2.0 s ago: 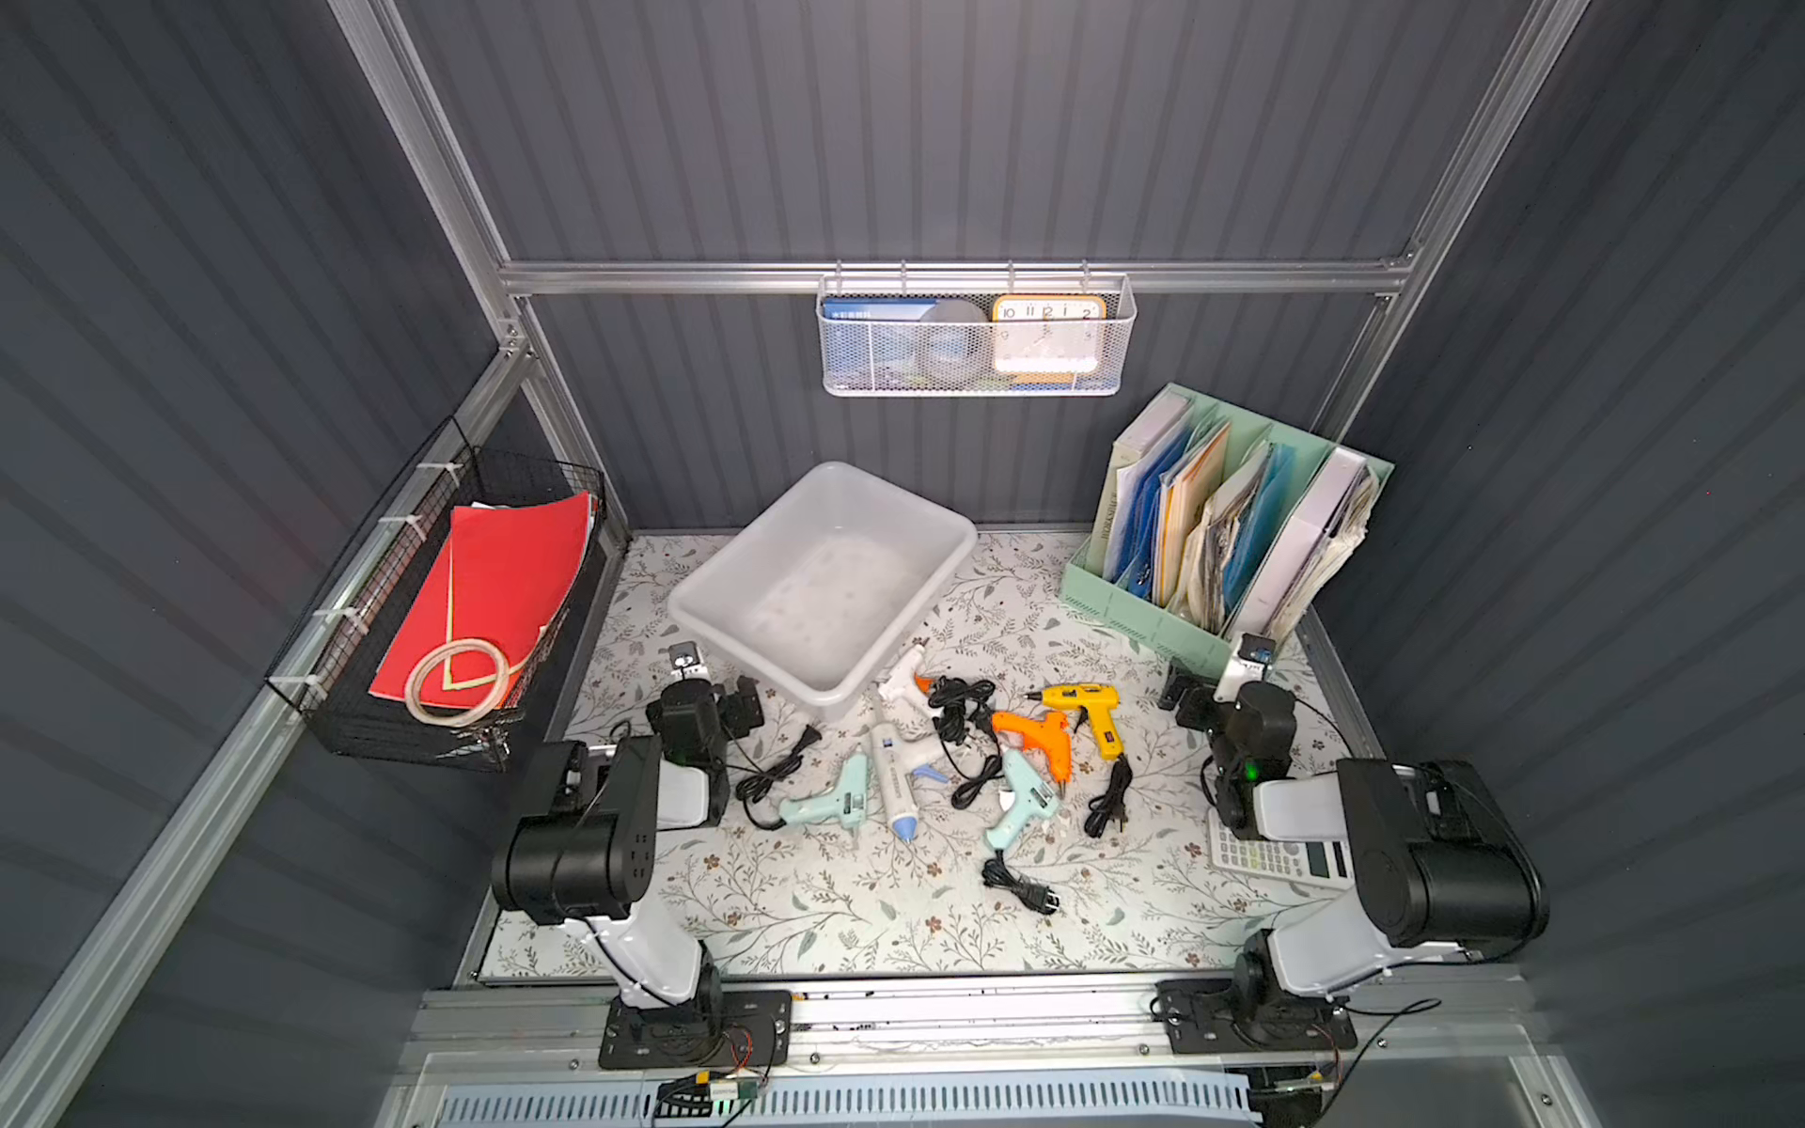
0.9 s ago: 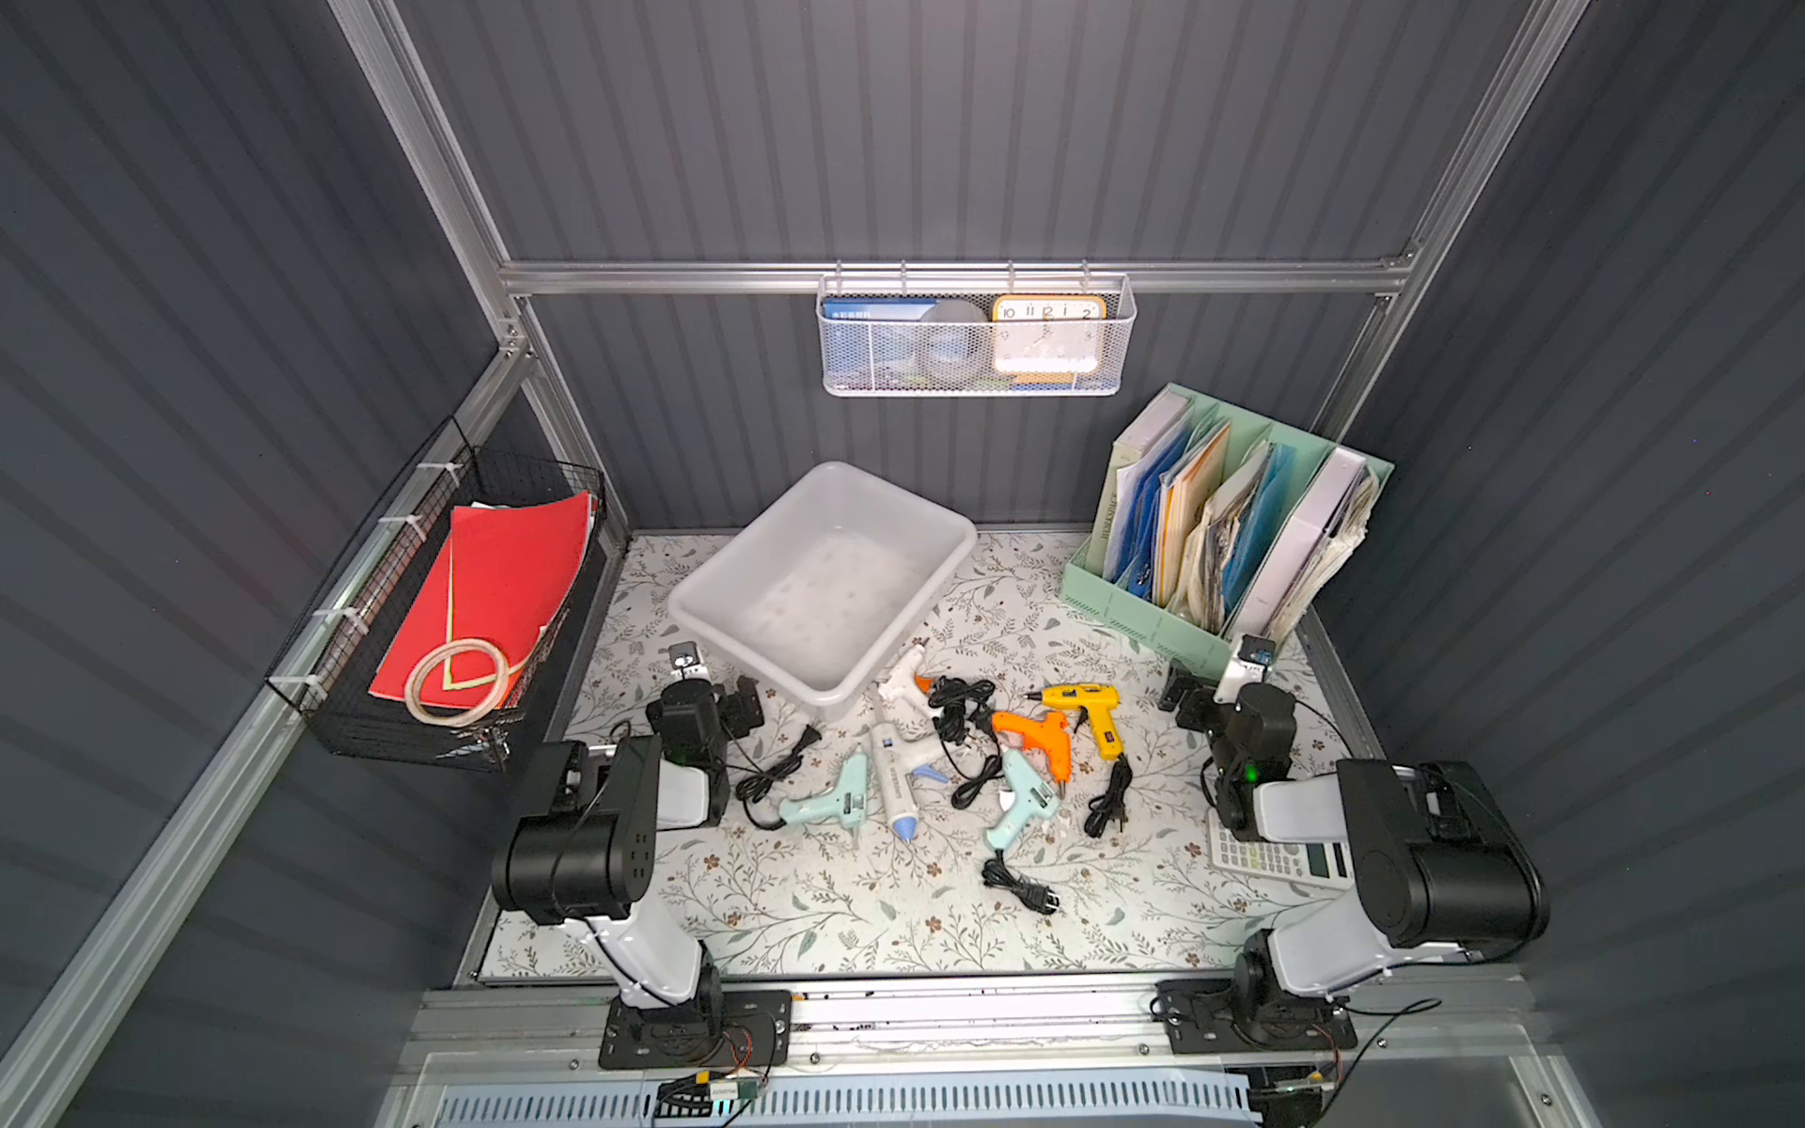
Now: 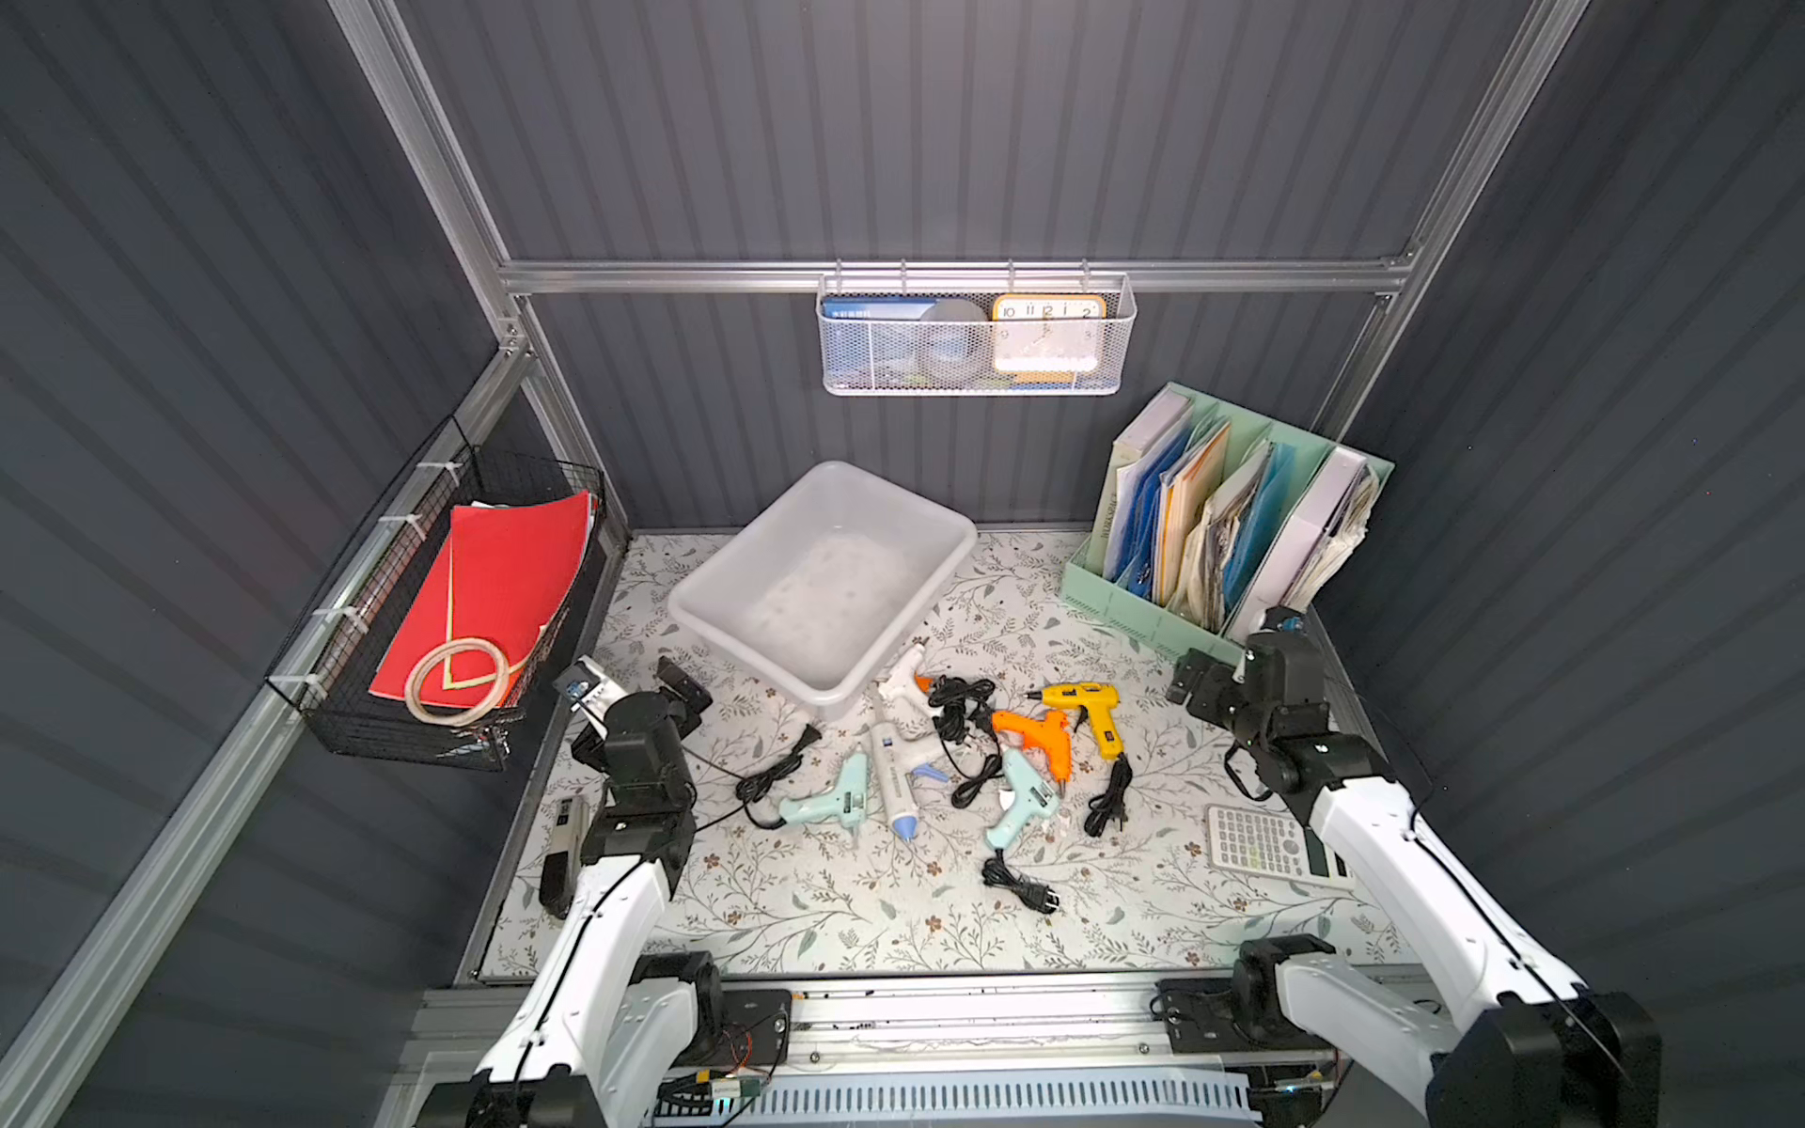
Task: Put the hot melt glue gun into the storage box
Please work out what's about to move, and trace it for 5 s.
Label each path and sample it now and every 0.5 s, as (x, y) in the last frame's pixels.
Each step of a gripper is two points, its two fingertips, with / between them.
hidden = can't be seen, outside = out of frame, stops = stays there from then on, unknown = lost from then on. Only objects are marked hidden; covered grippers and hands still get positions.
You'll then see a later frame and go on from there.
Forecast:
yellow glue gun: (1086, 711) (1086, 711) (1086, 711) (1088, 692) (1090, 643) (1081, 582) (1059, 565) (1050, 572) (1045, 580) (1040, 587) (993, 569)
left gripper: (663, 660)/(708, 699) (672, 650)/(713, 688) (681, 638)/(718, 675) (696, 611)/(730, 648) (741, 581)/(767, 620) (906, 557)/(910, 597) (1025, 566)/(999, 611) (1030, 554)/(1015, 601) (1034, 554)/(1014, 597) (1028, 557)/(1009, 594) (976, 540)/(965, 572)
right gripper: (1170, 694)/(1193, 654) (1131, 722)/(1140, 679) (1099, 742)/(1096, 699) (1096, 720)/(1094, 688) (1097, 686)/(1099, 658) (1079, 646)/(1089, 623) (1048, 635)/(1062, 610) (1033, 637)/(1050, 614) (1029, 645)/(1045, 619) (1028, 653)/(1041, 623) (1028, 662)/(1035, 619)

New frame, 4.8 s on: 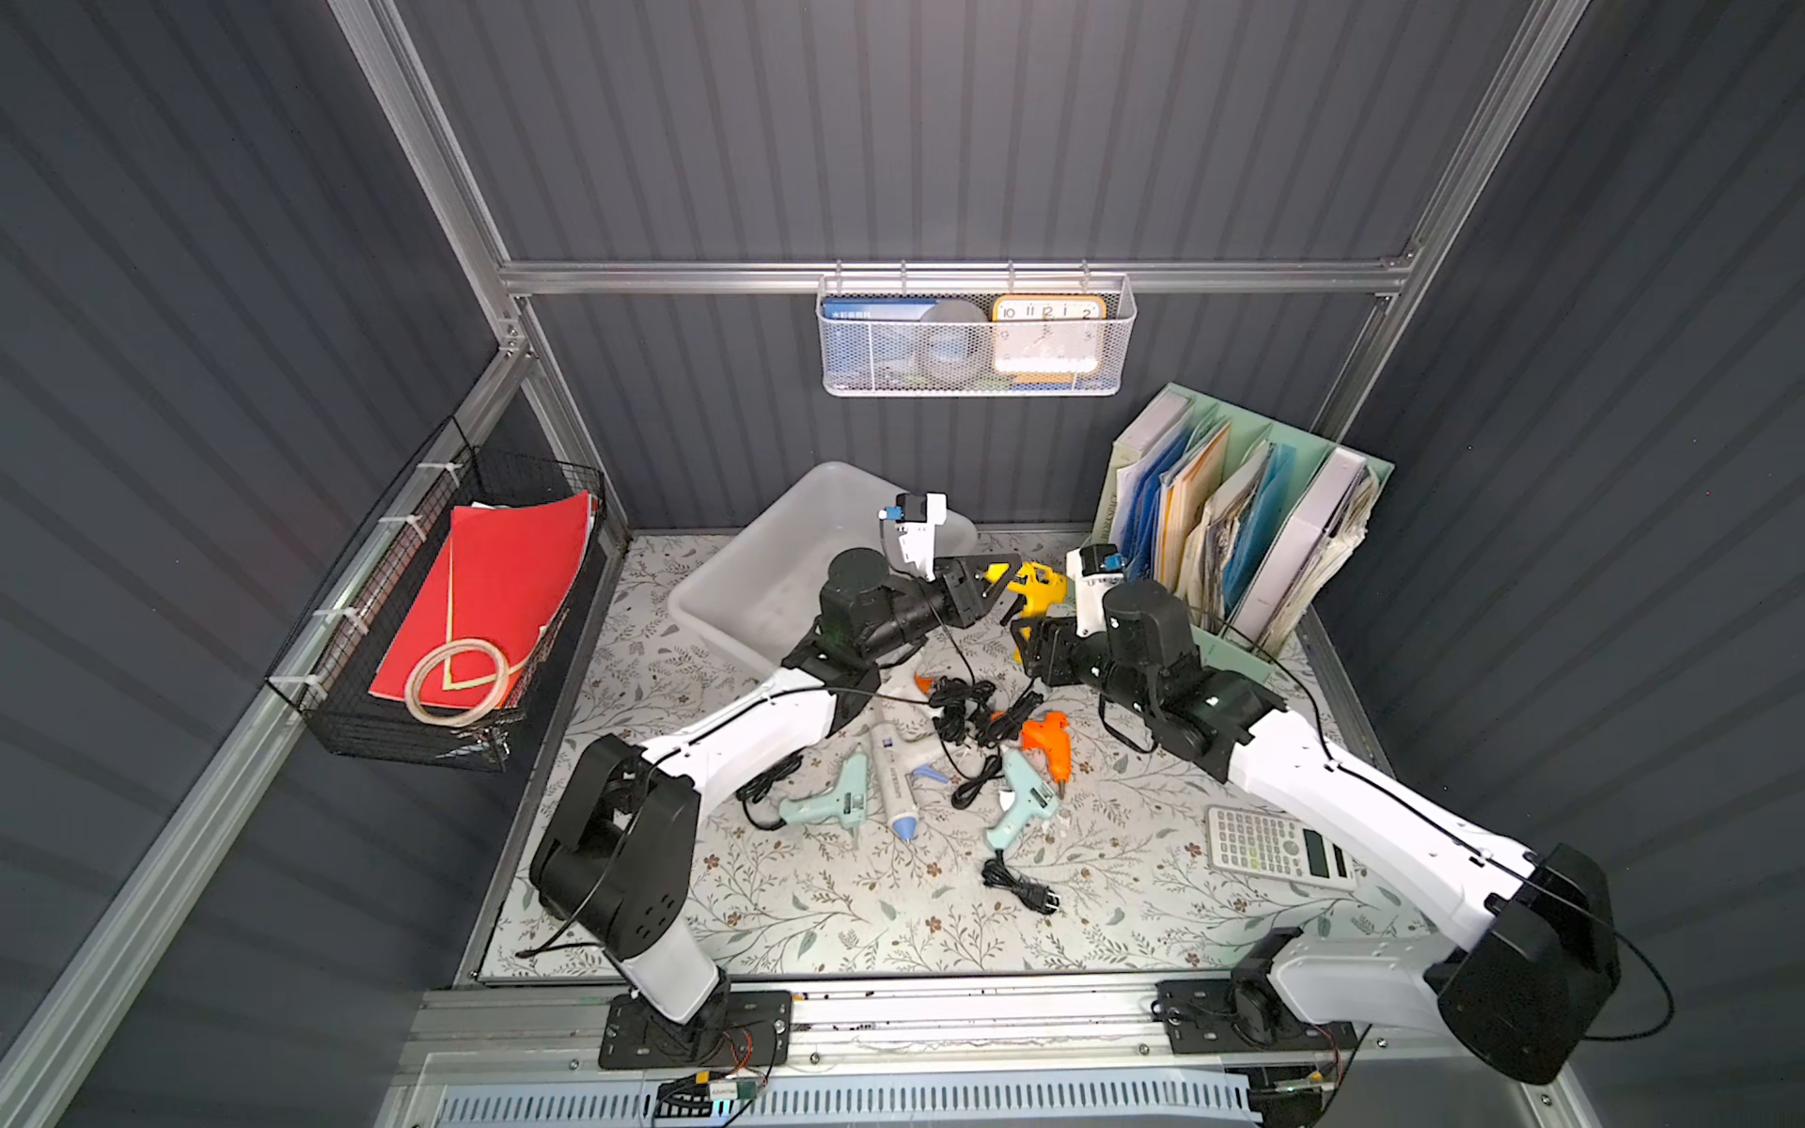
yellow glue gun: (1032, 592) (916, 522) (837, 494) (831, 506) (850, 545) (852, 576) stops
orange glue gun: (1038, 739) (1038, 739) (1038, 739) (1038, 739) (1038, 739) (1038, 739) (1038, 739) (1045, 735) (1051, 718) (1044, 679) (1031, 648)
left gripper: (1018, 561)/(1001, 592) (891, 498)/(893, 531) (810, 471)/(819, 502) (804, 482)/(809, 508) (827, 516)/(825, 541) (832, 524)/(820, 564) (812, 492)/(816, 524) (797, 488)/(808, 519) (808, 492)/(811, 529) (885, 510)/(881, 548) (971, 569)/(950, 601)
right gripper: (1024, 663)/(1035, 623) (1037, 661)/(1035, 611) (1051, 667)/(1054, 617) (1054, 693)/(1064, 645) (1055, 725)/(1063, 677) (1055, 746)/(1057, 699) (1047, 753)/(1045, 709) (1050, 752)/(1047, 715) (1060, 740)/(1059, 710) (1059, 708)/(1063, 681) (1051, 680)/(1059, 655)

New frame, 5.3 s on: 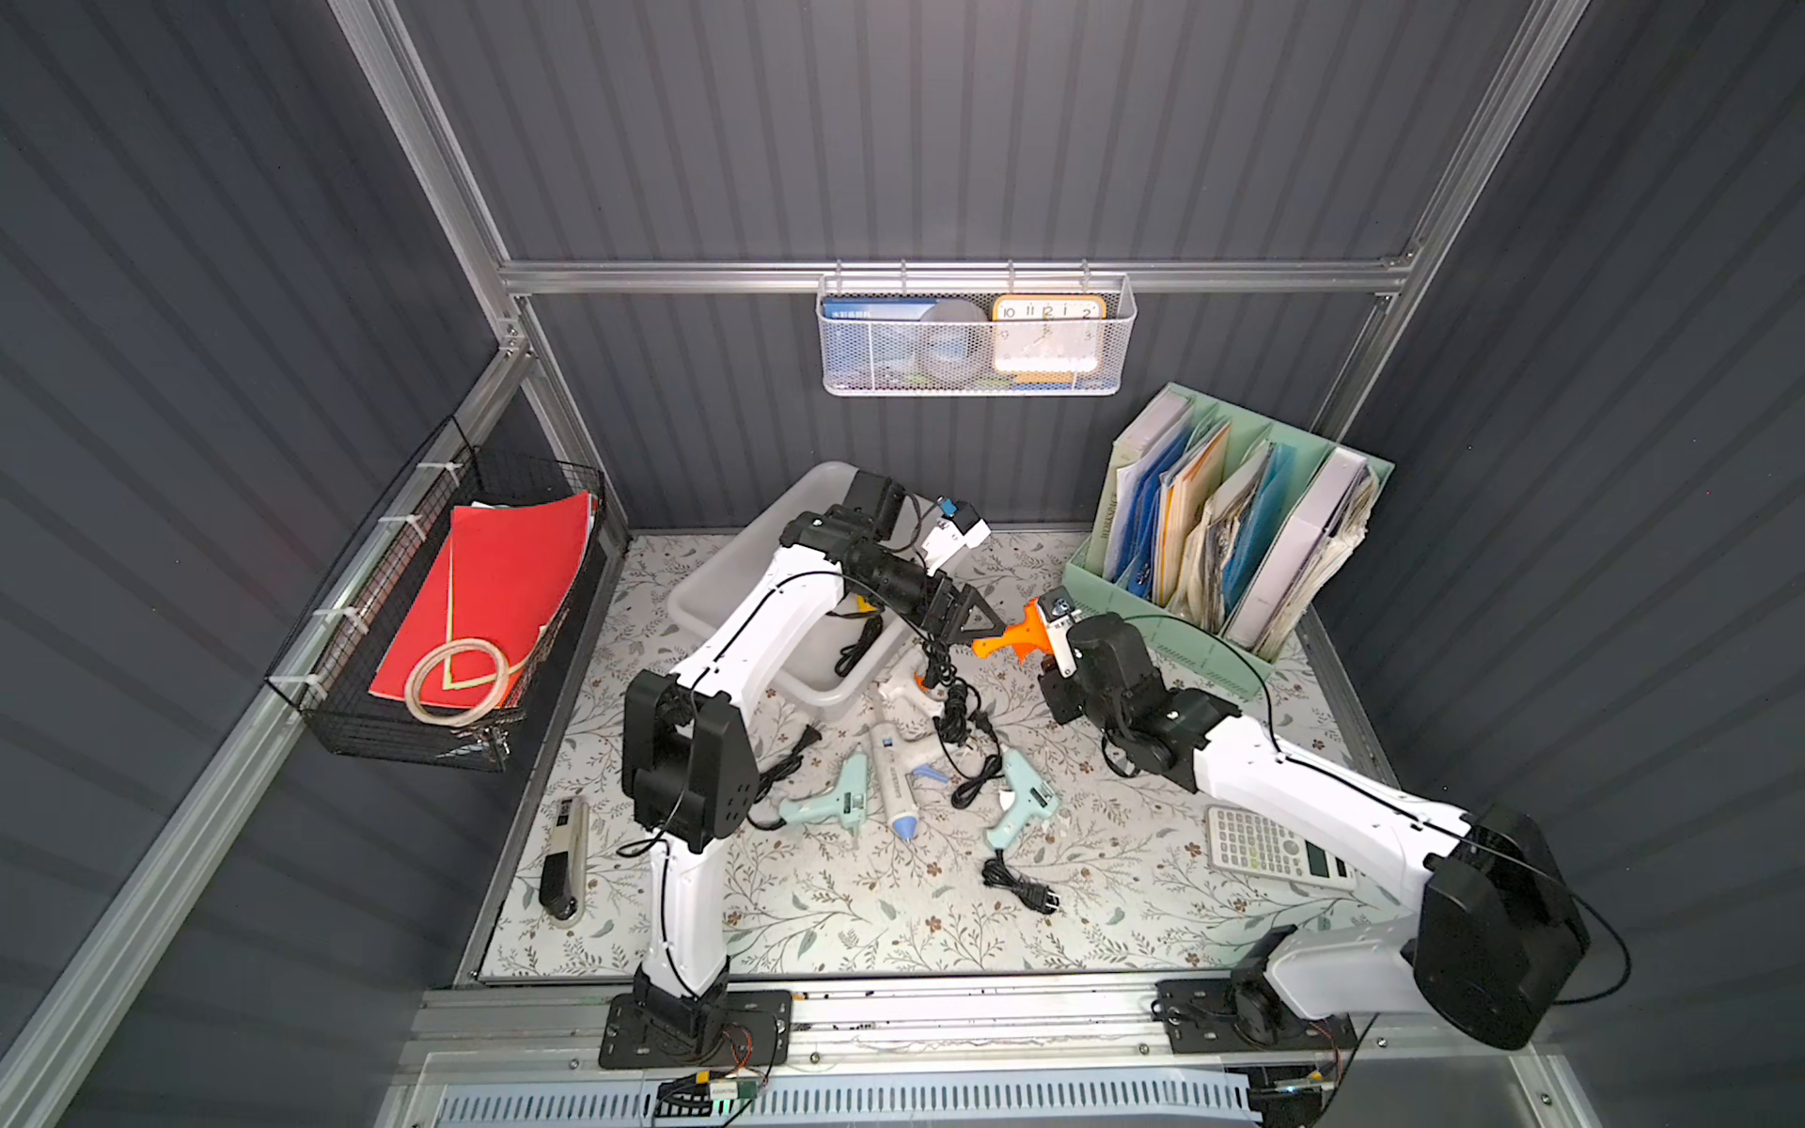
orange glue gun: (1024, 640) (1015, 640) (1006, 622) (983, 576) (847, 521) (820, 556) (842, 580) (857, 598) stops
left gripper: (1001, 618)/(962, 643) (998, 646)/(956, 668) (988, 630)/(965, 643) (963, 592)/(946, 609) (830, 534)/(826, 556) (808, 564)/(799, 583) (829, 586)/(816, 604) (840, 598)/(829, 620) (840, 588)/(829, 626) (826, 560)/(822, 605) (801, 525)/(809, 570)
right gripper: (1046, 674)/(1055, 649) (1041, 677)/(1049, 651) (1042, 696)/(1046, 651) (1046, 707)/(1038, 649) (1050, 700)/(1045, 642) (1043, 699)/(1041, 644) (1034, 701)/(1035, 647) (1026, 722)/(1029, 668) (1025, 764)/(1030, 711) (1012, 796)/(1014, 741) (987, 821)/(984, 764)

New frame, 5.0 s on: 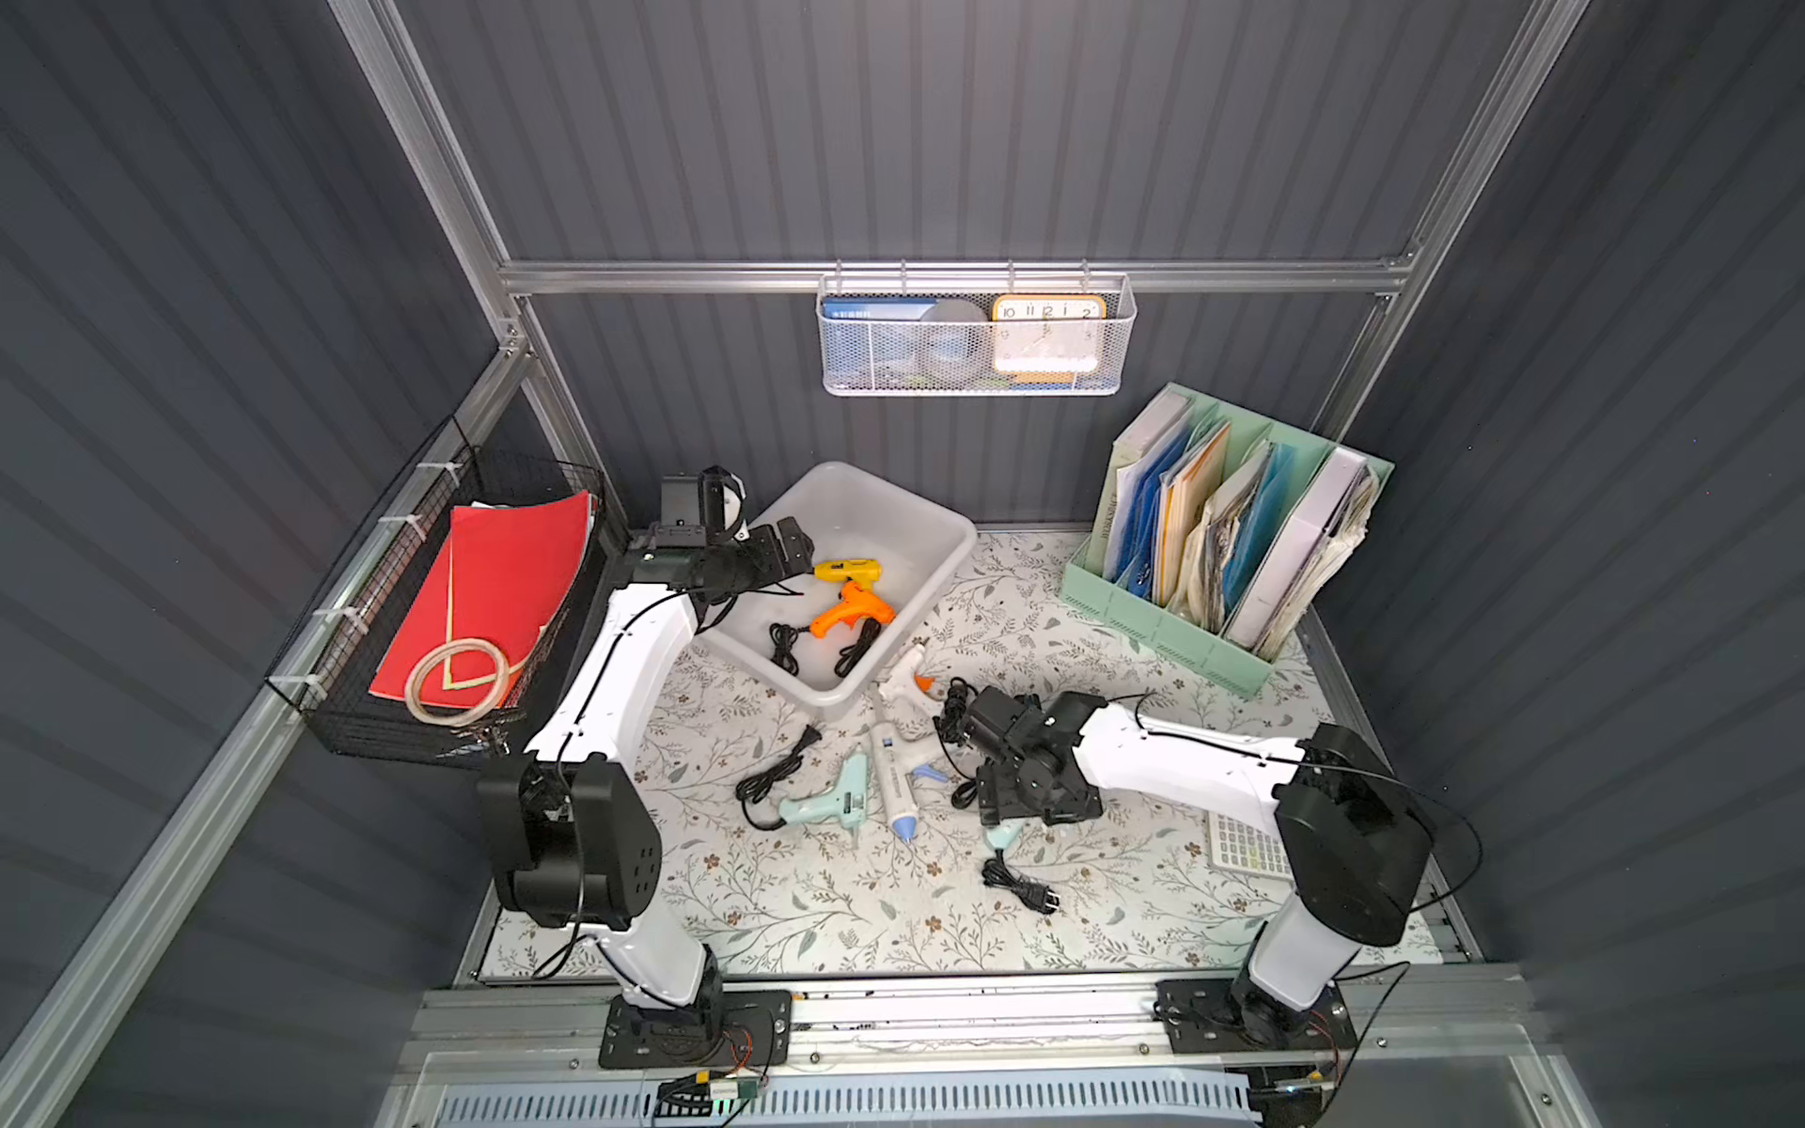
mint green glue gun: (1024, 801) (1024, 801) (1053, 824) (1077, 817) (1075, 793) (1063, 781) (1060, 778) (1054, 772) (1034, 720) (1015, 668) (1018, 678)
left gripper: (801, 525)/(809, 570) (804, 522)/(812, 564) (803, 518)/(812, 560) (801, 515)/(812, 557) (801, 513)/(812, 556) (801, 513)/(812, 556) (801, 516)/(812, 558) (814, 519)/(820, 561) (919, 563)/(901, 598) (1024, 606)/(981, 634) (1024, 656)/(980, 672)
right gripper: (987, 821)/(984, 764) (981, 821)/(981, 775) (1017, 843)/(1015, 797) (1045, 831)/(1045, 782) (1047, 808)/(1047, 759) (1036, 804)/(1036, 753) (1046, 803)/(1049, 756) (1046, 795)/(1049, 756) (1036, 756)/(1043, 724) (1027, 716)/(1038, 691) (1023, 719)/(1034, 693)

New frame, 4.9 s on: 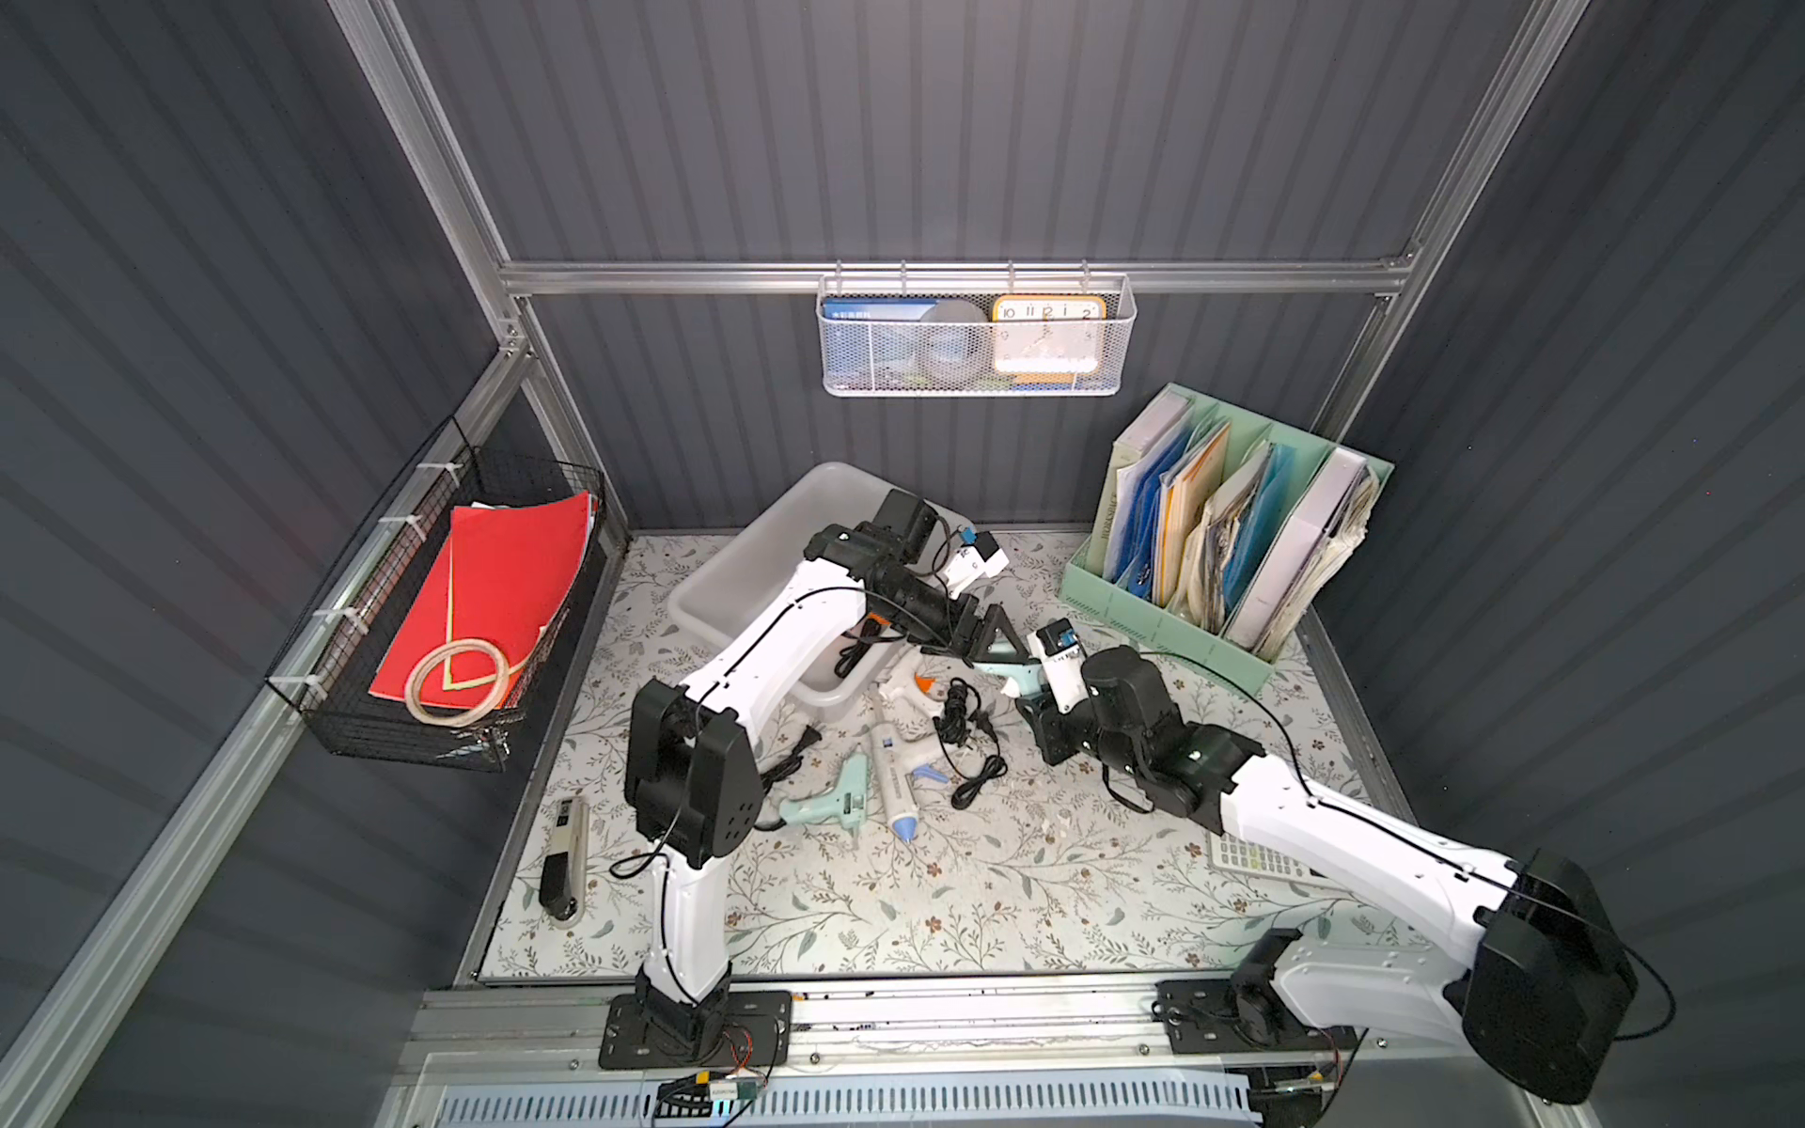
mint green glue gun: (1018, 680) (1018, 671) (1018, 671) (953, 620) (832, 539) (778, 567) (790, 576) (798, 590) (790, 606) (781, 618) (770, 626)
left gripper: (1027, 654)/(981, 671) (1012, 666)/(976, 677) (1012, 666)/(987, 671) (945, 609)/(928, 629) (826, 539)/(818, 564) (770, 558)/(764, 584) (782, 568)/(773, 590) (789, 579)/(778, 599) (778, 587)/(764, 612) (778, 575)/(756, 620) (742, 530)/(762, 567)
right gripper: (1024, 719)/(1035, 694) (1021, 719)/(1032, 691) (1021, 719)/(1029, 691) (1024, 742)/(1007, 685) (1041, 725)/(1027, 666) (1029, 728)/(1021, 668) (1020, 722)/(1014, 668) (1002, 720)/(999, 666) (976, 728)/(973, 674) (939, 759)/(931, 708) (905, 790)/(891, 739)

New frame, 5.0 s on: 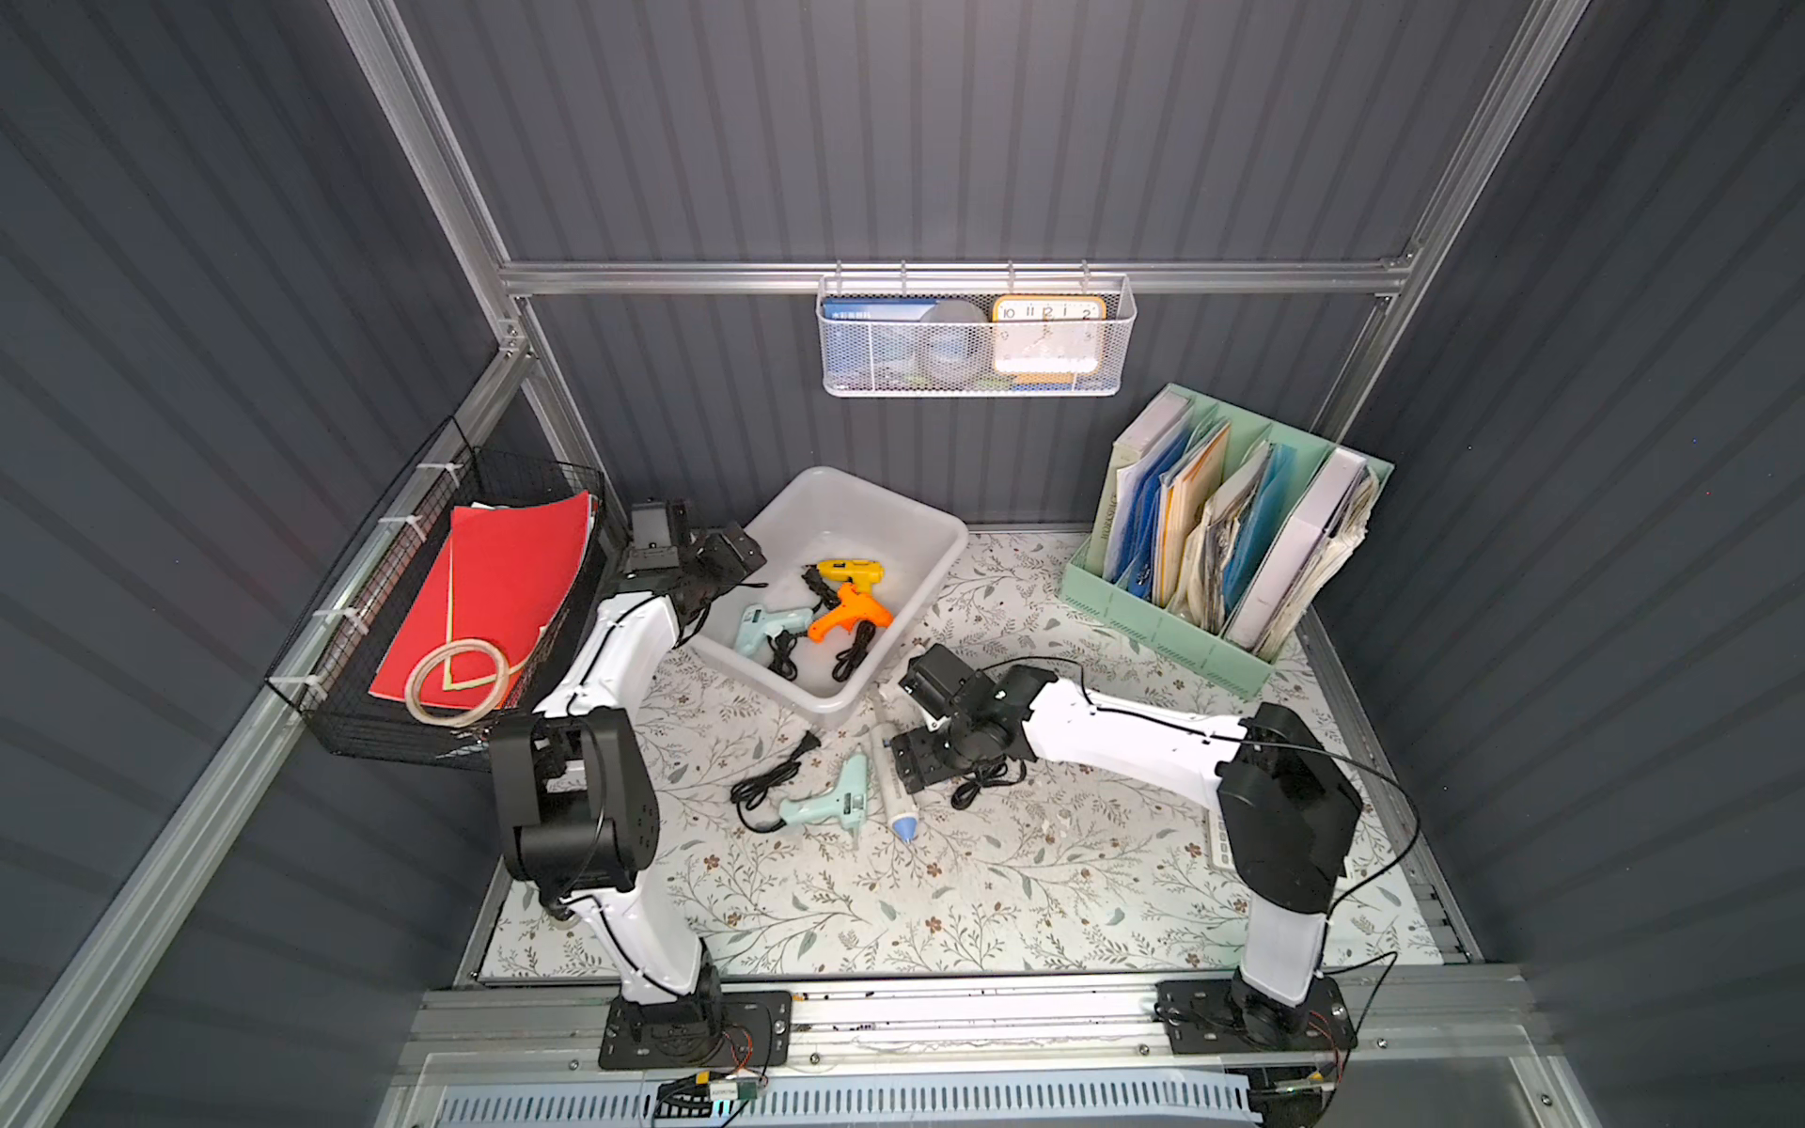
white glue gun with blue tip: (900, 775) (913, 772) (928, 769) (937, 766) (943, 765) (955, 765) (975, 719) (998, 681) (997, 666) (969, 647) (967, 627)
small white glue gun with orange trigger: (905, 688) (905, 688) (905, 688) (907, 686) (911, 682) (923, 680) (964, 692) (998, 709) (993, 718) (951, 701) (937, 662)
left gripper: (742, 530)/(762, 567) (740, 528)/(760, 567) (741, 531)/(759, 571) (738, 536)/(755, 575) (732, 541)/(749, 578) (728, 544)/(745, 581) (750, 537)/(754, 577) (772, 532)/(760, 576) stops
right gripper: (905, 790)/(891, 739) (910, 796)/(897, 747) (919, 799)/(907, 753) (927, 801)/(915, 759) (935, 801)/(922, 763) (949, 802)/(935, 768) (974, 770)/(958, 734) (995, 729)/(978, 697) (991, 695)/(975, 667) (966, 673)/(952, 644) (962, 655)/(948, 627)

